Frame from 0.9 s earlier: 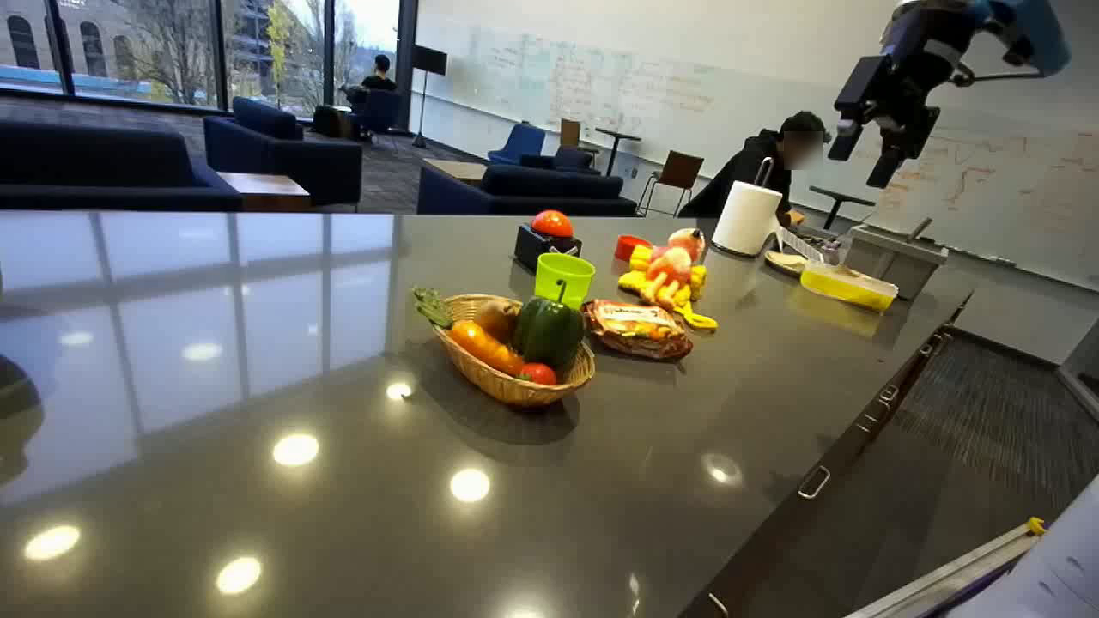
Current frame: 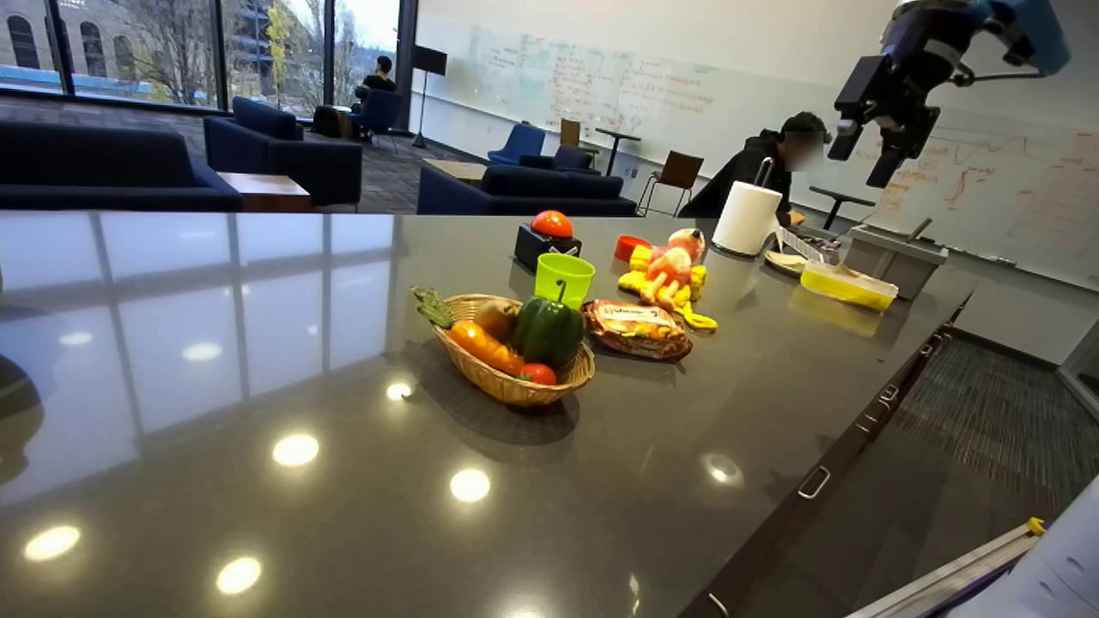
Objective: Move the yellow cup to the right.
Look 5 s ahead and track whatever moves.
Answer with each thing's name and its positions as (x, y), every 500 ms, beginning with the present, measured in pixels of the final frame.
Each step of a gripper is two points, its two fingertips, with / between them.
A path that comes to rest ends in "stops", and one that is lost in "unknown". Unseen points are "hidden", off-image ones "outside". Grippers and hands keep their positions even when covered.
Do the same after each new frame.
yellow-green plastic cup: (560, 288) (560, 288) (560, 288) (560, 288) (560, 288) (560, 288) (560, 287) (563, 278) (567, 269) (575, 253) (588, 229)
black two-finger gripper: (836, 158)/(876, 185) (798, 183)/(828, 207) (754, 206)/(777, 226) (681, 223)/(709, 235) (612, 239)/(645, 244) (580, 253)/(615, 262) (555, 265)/(589, 276) (568, 255)/(590, 263) (580, 246)/(592, 249) (594, 229)/(599, 231) (607, 206)/(612, 208)

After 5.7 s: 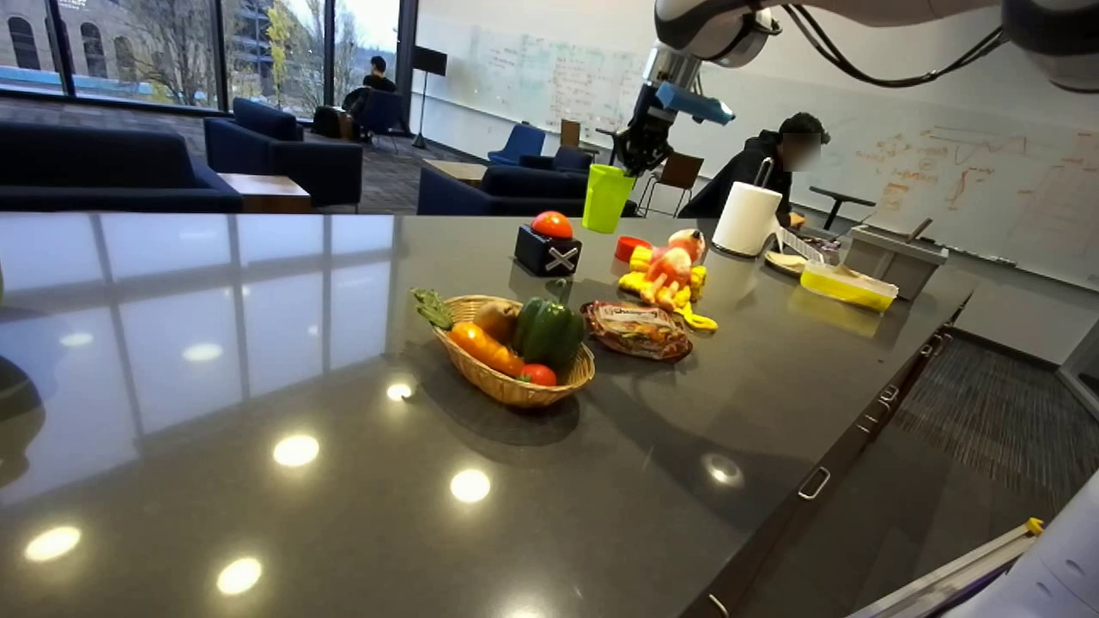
yellow-green plastic cup: (606, 197) (610, 203) (613, 209) (610, 225) (610, 234) (610, 241) (611, 245) stops
black two-finger gripper: (625, 175)/(630, 177) (628, 182)/(634, 184) (632, 189)/(637, 191) (627, 206)/(632, 208) (627, 214)/(632, 216) (627, 222)/(632, 224) (623, 226)/(635, 230) (619, 229)/(637, 234) (613, 209)/(640, 217) (607, 192)/(642, 202) (612, 191)/(646, 202)

